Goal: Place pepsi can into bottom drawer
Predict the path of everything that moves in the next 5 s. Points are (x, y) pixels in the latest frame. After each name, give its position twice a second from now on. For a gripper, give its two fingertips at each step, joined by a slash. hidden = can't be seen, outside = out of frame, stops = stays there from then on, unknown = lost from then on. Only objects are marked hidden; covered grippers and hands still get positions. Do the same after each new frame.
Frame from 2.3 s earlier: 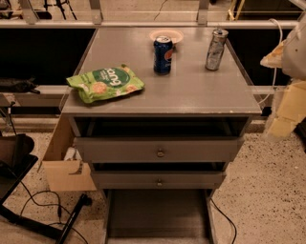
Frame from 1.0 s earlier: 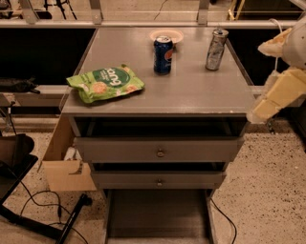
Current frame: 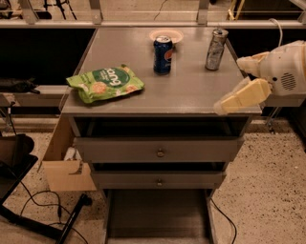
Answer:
robot gripper: (217, 110)/(238, 62) (212, 106)/(234, 61) (195, 100)/(219, 58) (173, 87)/(198, 47) (151, 72)/(180, 35) (146, 63)/(177, 32) (145, 59)/(176, 33) (146, 57)/(176, 34) (147, 56)/(176, 36) (148, 52)/(167, 42) (149, 51)/(163, 44)

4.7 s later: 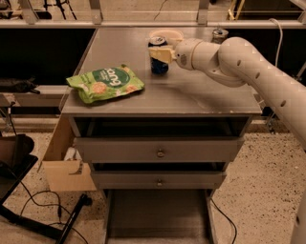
blue Pepsi can: (159, 55) (159, 55) (159, 55) (173, 43) (196, 31) (239, 70) (272, 119) (265, 128) (247, 156) (237, 174) (226, 192)
robot gripper: (149, 51)/(164, 43) (149, 51)/(163, 44) (149, 51)/(163, 44) (162, 38)/(175, 30) (186, 26)/(200, 16) (231, 66)/(244, 52) (265, 117)/(276, 101) (259, 128)/(270, 111) (241, 159)/(252, 142) (232, 176)/(242, 161) (222, 194)/(232, 179)

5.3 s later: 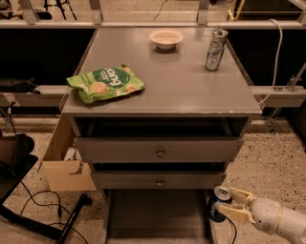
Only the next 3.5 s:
blue Pepsi can: (219, 204) (204, 203) (182, 203) (178, 207) (178, 210) (179, 214) (180, 217) (180, 216)
robot gripper: (216, 205)/(226, 192) (201, 204)/(210, 191) (180, 204)/(187, 193) (175, 210)/(183, 197) (175, 213)/(183, 200) (175, 217)/(184, 204) (175, 220)/(185, 207) (175, 219)/(185, 207)

